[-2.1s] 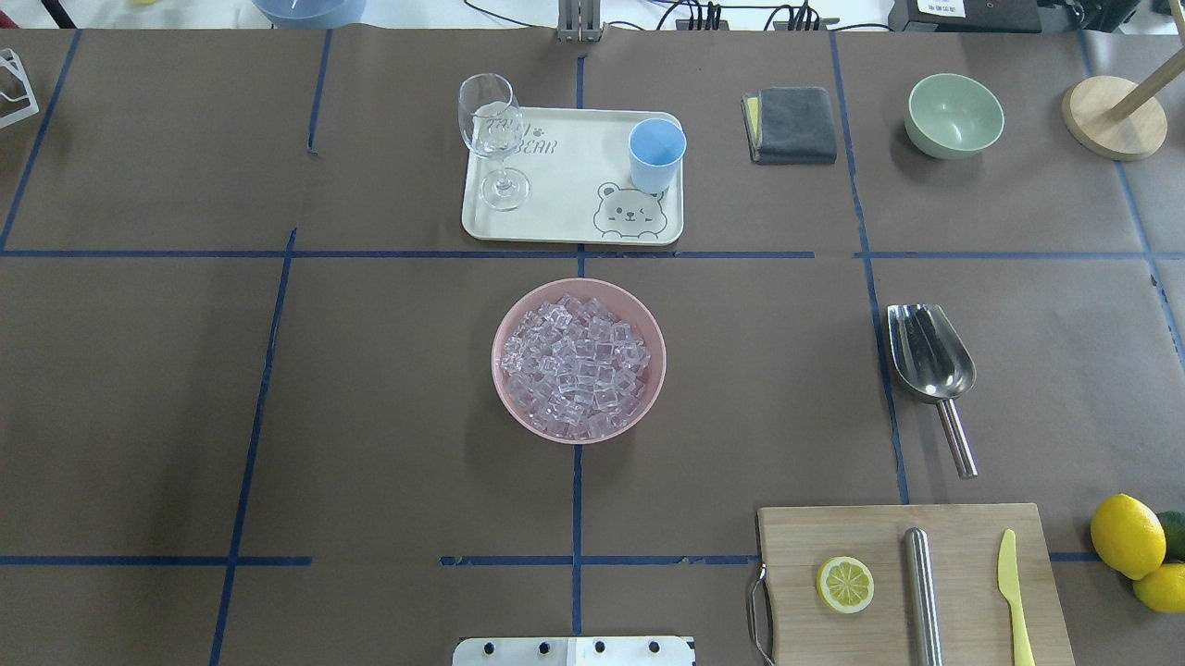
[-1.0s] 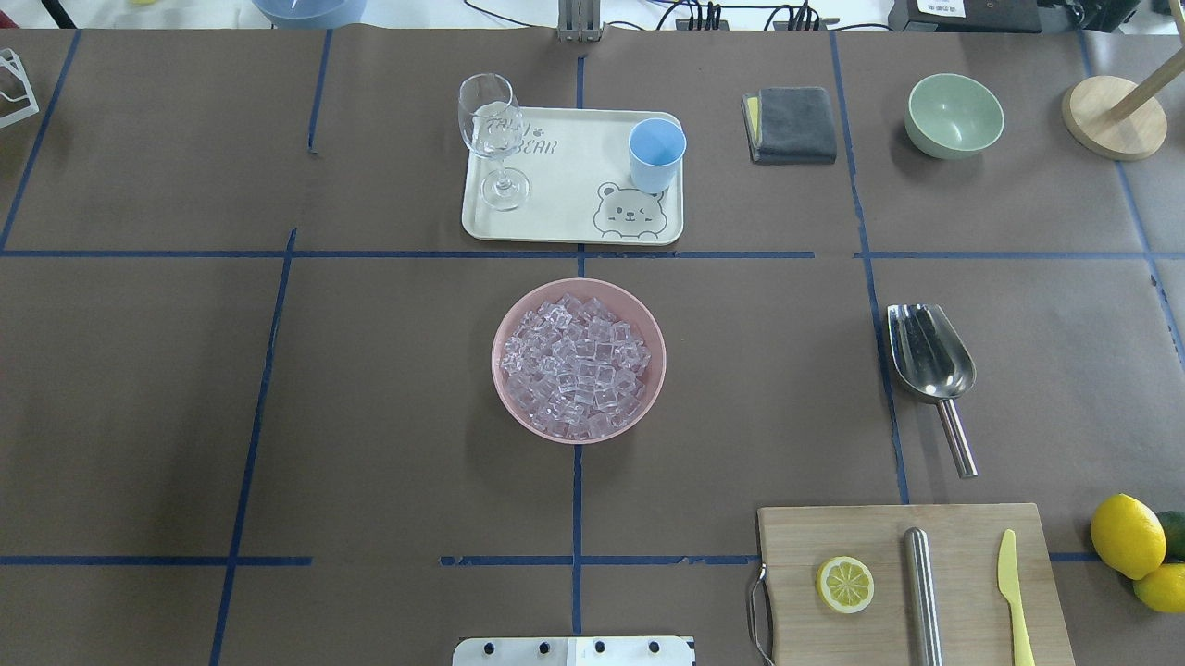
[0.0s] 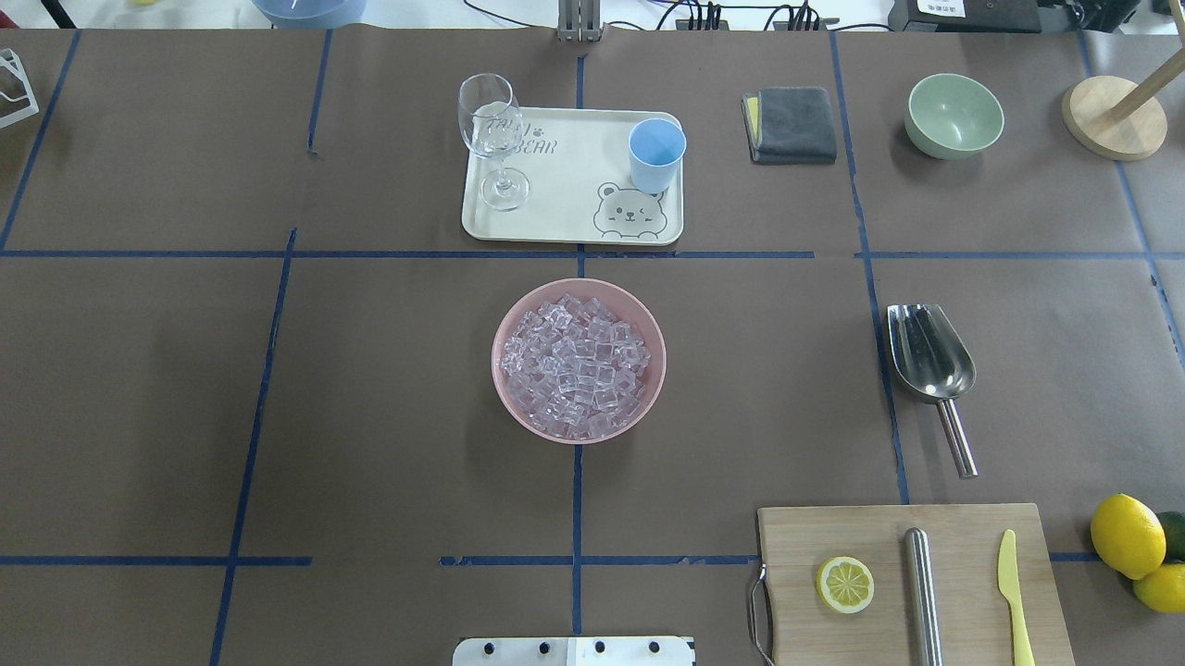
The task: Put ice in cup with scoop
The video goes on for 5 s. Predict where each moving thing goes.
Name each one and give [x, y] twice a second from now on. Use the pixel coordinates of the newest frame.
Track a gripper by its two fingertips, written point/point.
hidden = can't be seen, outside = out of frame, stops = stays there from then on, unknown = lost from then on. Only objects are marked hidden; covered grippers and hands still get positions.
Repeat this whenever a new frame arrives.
robot's left gripper: outside outside/[43, 149] [136, 138]/[167, 182] [288, 207]/[304, 263] [426, 284]/[442, 348] [480, 321]/[486, 388] [494, 319]/[498, 386] stops
robot's right gripper: outside outside outside outside outside outside [1113, 269]/outside [1008, 335]/[1079, 336] [933, 415]/[1005, 416] [919, 453]/[986, 451] [939, 460]/[969, 459]

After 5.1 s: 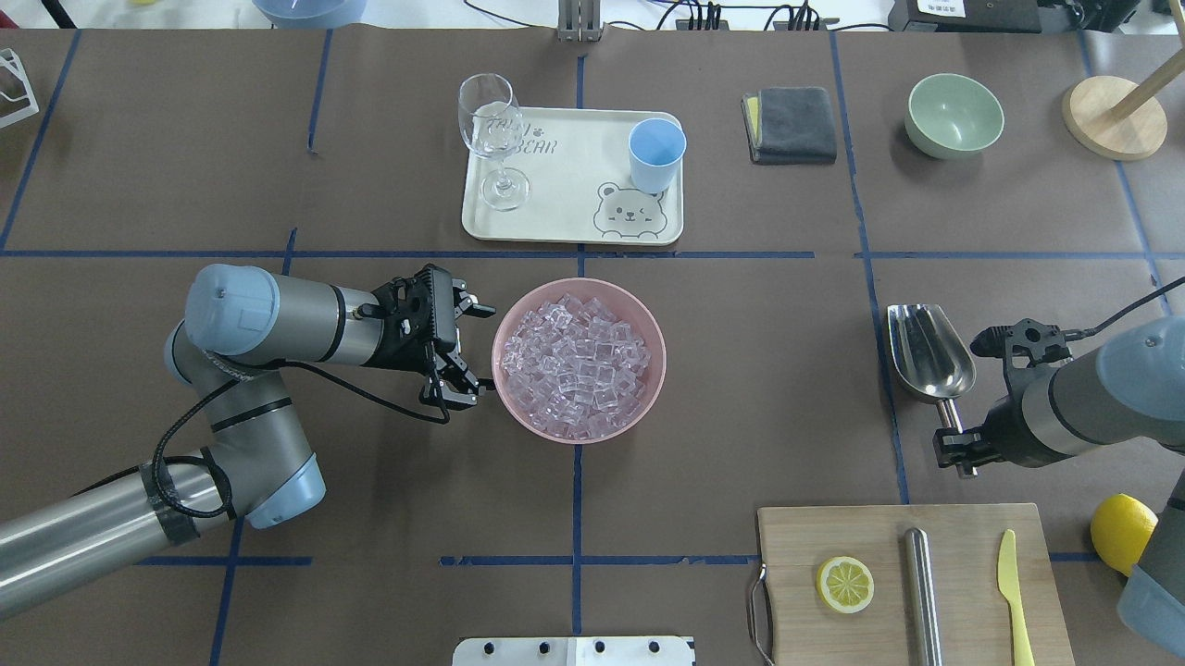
metal ice scoop: [933, 368] [934, 367] [939, 358] [942, 313] [893, 276] [846, 272] [747, 313] [668, 348] hidden hidden hidden
robot's right gripper: [939, 460]/[969, 460] [938, 462]/[967, 461] [947, 453]/[963, 452] [945, 408]/[961, 407] [942, 383]/[956, 375] [922, 375]/[936, 363] [851, 392]/[867, 377] [783, 410]/[794, 391] [758, 418]/[767, 398] [743, 418]/[752, 398] [747, 416]/[755, 396]

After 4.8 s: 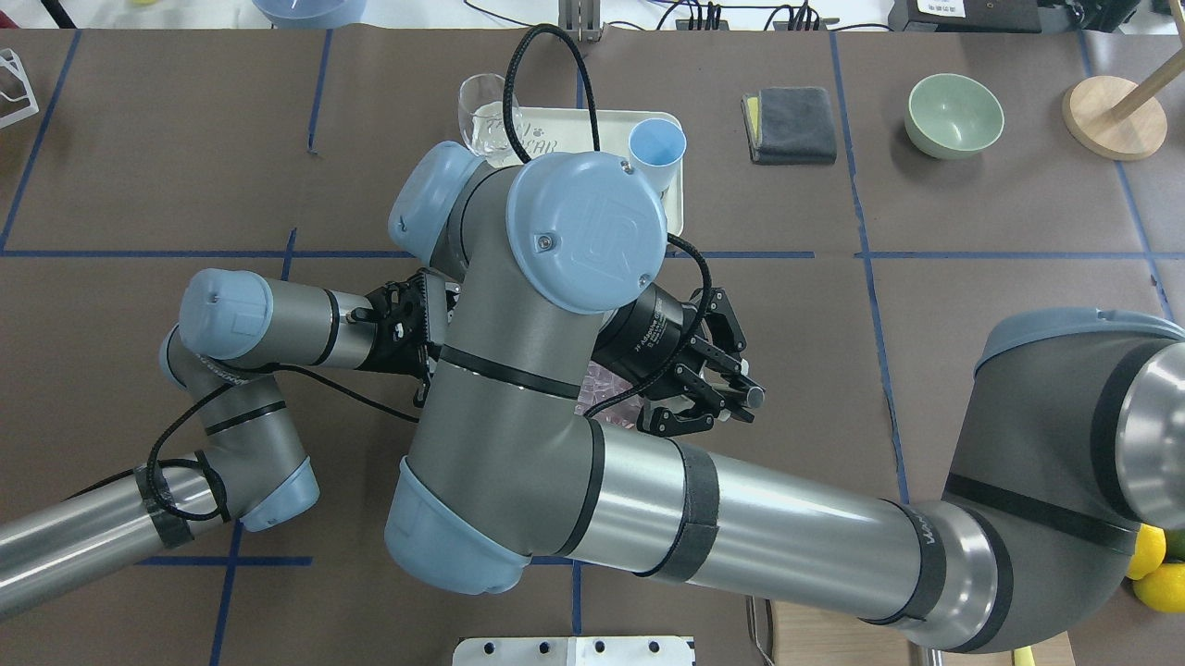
metal ice scoop: hidden hidden hidden hidden [597, 369] [617, 378] [628, 377] [630, 367] [623, 352] [626, 306] [681, 231]
robot's right gripper: [746, 417]/[754, 397] [744, 414]/[752, 394] [729, 411]/[737, 392] [717, 411]/[725, 393] [729, 415]/[736, 398] [741, 419]/[748, 402] [745, 420]/[752, 403] [739, 417]/[746, 401] [735, 411]/[744, 395] [727, 400]/[740, 385] [745, 345]/[761, 335]

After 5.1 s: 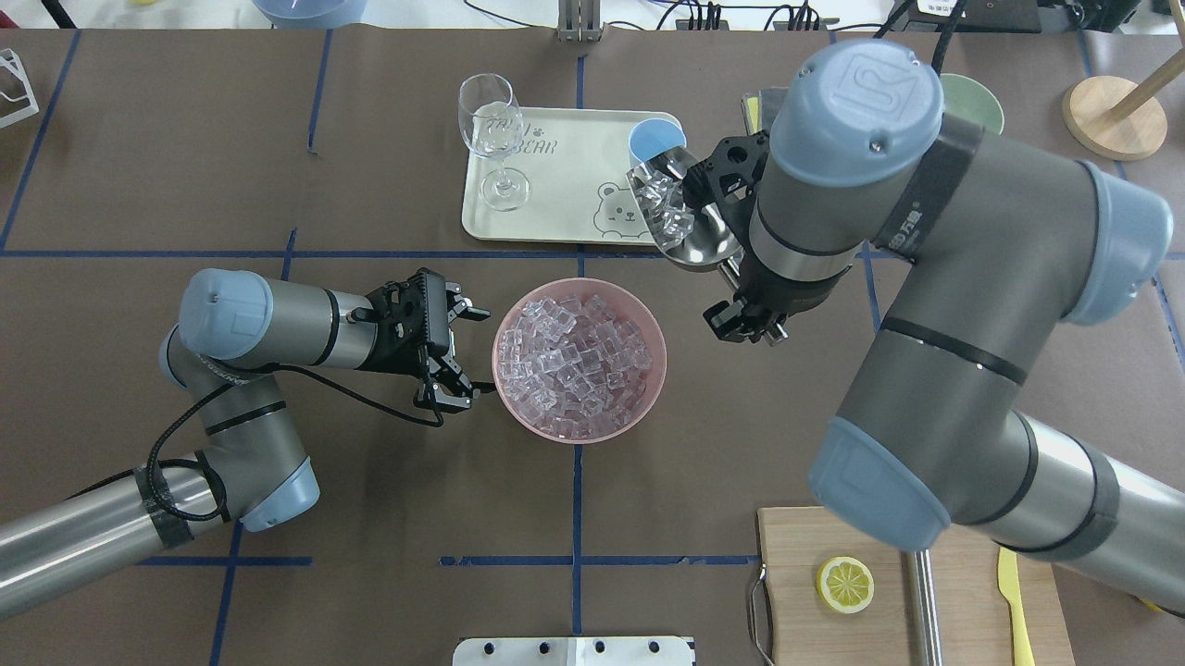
metal ice scoop: [689, 220] [707, 157] [707, 122] [708, 114] [713, 111] hidden hidden hidden hidden hidden [831, 123]
robot's right gripper: [750, 334]/[767, 324] [761, 260]/[778, 252] [765, 213]/[781, 205] [791, 205]/[805, 194] [812, 204]/[826, 191] [820, 189]/[833, 175] [834, 171]/[845, 156] [837, 159]/[848, 144] [832, 159]/[843, 144] [823, 157]/[837, 145] [868, 198]/[886, 193]

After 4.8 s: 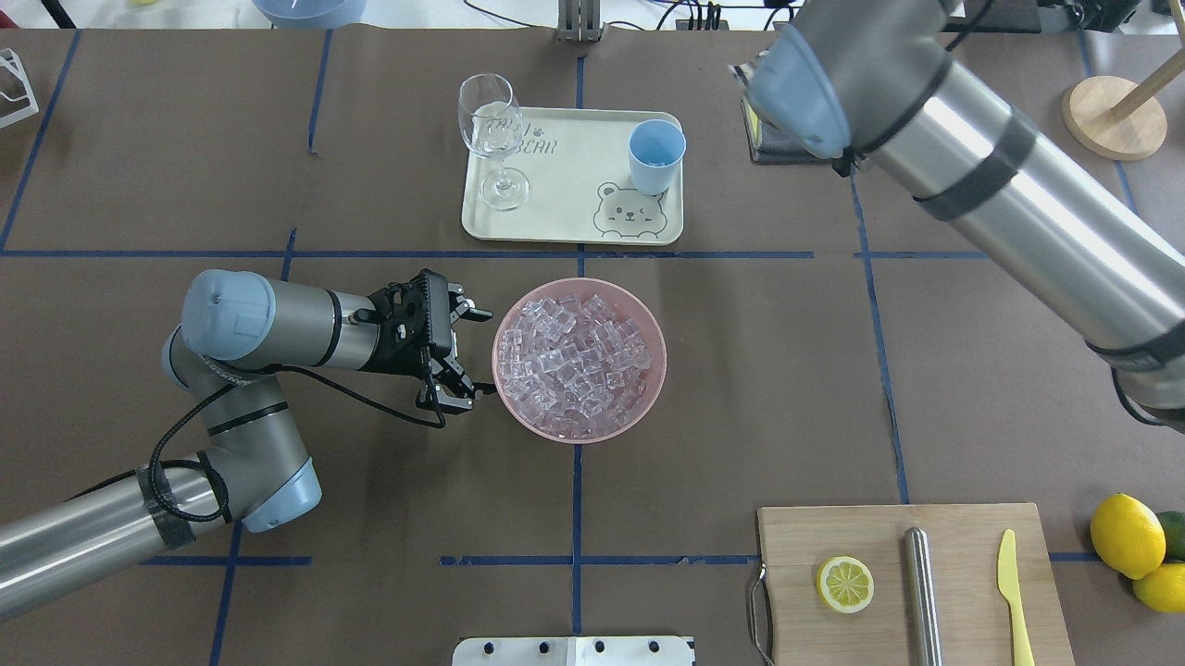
metal ice scoop: [789, 96] [890, 161] [991, 226] [983, 300] [949, 346] [934, 363] [926, 368] stops
robot's left gripper: [491, 322]/[495, 388] [490, 321]/[495, 388] [490, 321]/[495, 387] [491, 321]/[495, 388] [490, 321]/[495, 388] [491, 322]/[495, 388] [490, 322]/[495, 388] [490, 322]/[495, 388] [488, 317]/[493, 383] [440, 279]/[449, 344] [328, 218]/[340, 281]
robot's right gripper: [840, 174]/[857, 166] [930, 248]/[950, 246] [1018, 333]/[1039, 332] [1001, 409]/[1020, 409] [950, 456]/[968, 456] [942, 468]/[959, 468] [929, 466]/[948, 465] [911, 443]/[978, 443] [949, 367]/[1023, 359] [1073, 304]/[1143, 280] outside

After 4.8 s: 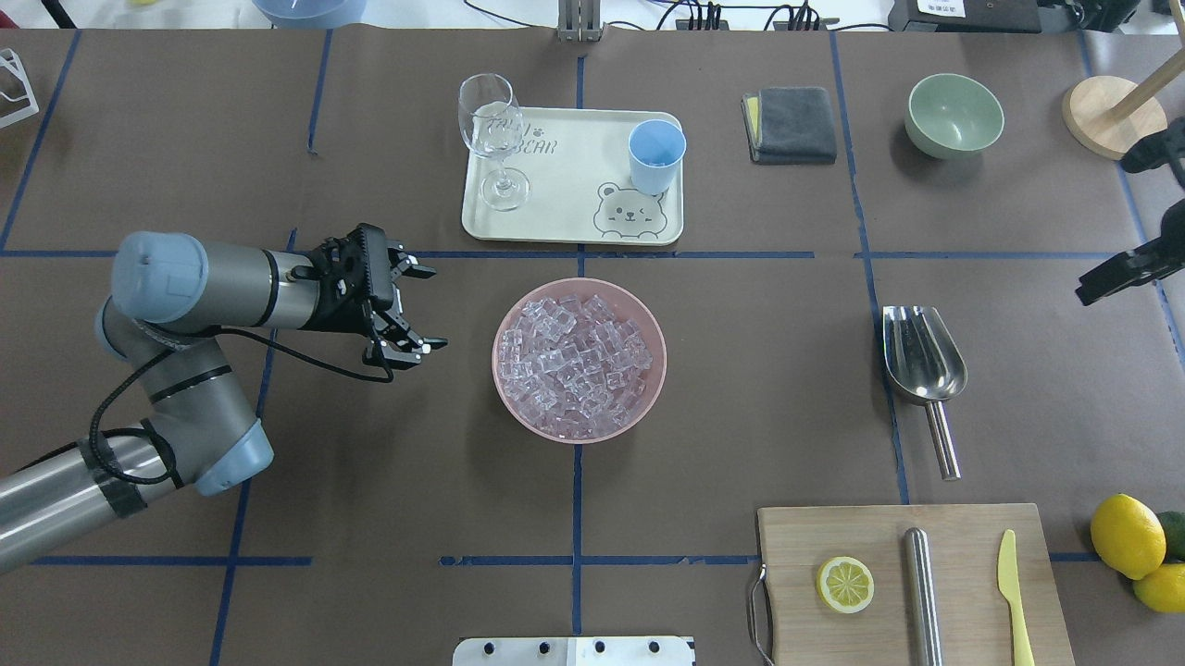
robot's left gripper: [379, 245]/[392, 309] [245, 180]/[259, 241] [6, 105]/[47, 150] outside outside outside outside stops
robot's right gripper: [1171, 295]/outside outside outside outside outside outside outside outside stops

